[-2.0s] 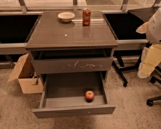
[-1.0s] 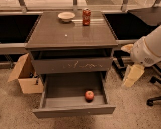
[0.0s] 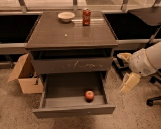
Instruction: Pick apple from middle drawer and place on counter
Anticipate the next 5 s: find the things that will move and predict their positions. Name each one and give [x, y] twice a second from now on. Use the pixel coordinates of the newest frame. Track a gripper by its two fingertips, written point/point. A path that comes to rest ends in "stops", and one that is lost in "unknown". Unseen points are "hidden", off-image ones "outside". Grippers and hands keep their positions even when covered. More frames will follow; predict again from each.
robot gripper: [117, 55]/[121, 93] [112, 70]/[115, 104] [106, 84]/[109, 114] [103, 86]/[106, 114] [101, 87]/[104, 112] [101, 83]/[103, 106] [101, 81]/[101, 103] [97, 81]/[97, 101] [94, 82]/[94, 101] [92, 83]/[92, 102] [91, 84]/[90, 103]

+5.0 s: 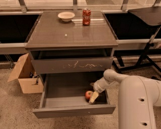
red apple: [90, 95] [90, 95] [90, 94] [91, 91] [93, 89] [96, 80] [99, 66] [99, 61] [98, 50] [98, 38] [98, 33]
robot gripper: [91, 84]/[90, 103] [88, 89]/[88, 101] [87, 89]/[89, 99] [87, 86]/[91, 97] [89, 84]/[92, 96] [91, 74]/[95, 87] [95, 60]/[98, 74] [94, 54]/[97, 68] [94, 43]/[97, 58] [94, 30]/[97, 45] [94, 26]/[97, 42]

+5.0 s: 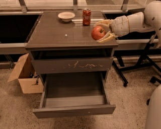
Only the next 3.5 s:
red apple: [98, 33] [99, 30] [98, 28] [97, 26] [96, 26] [95, 26] [95, 26] [94, 29]
robot gripper: [94, 26]/[97, 42] [95, 23]/[96, 38] [95, 22]/[95, 34] [94, 21]/[93, 32] [93, 21]/[91, 31] [93, 21]/[91, 31] [93, 21]/[91, 31] [95, 19]/[90, 34]

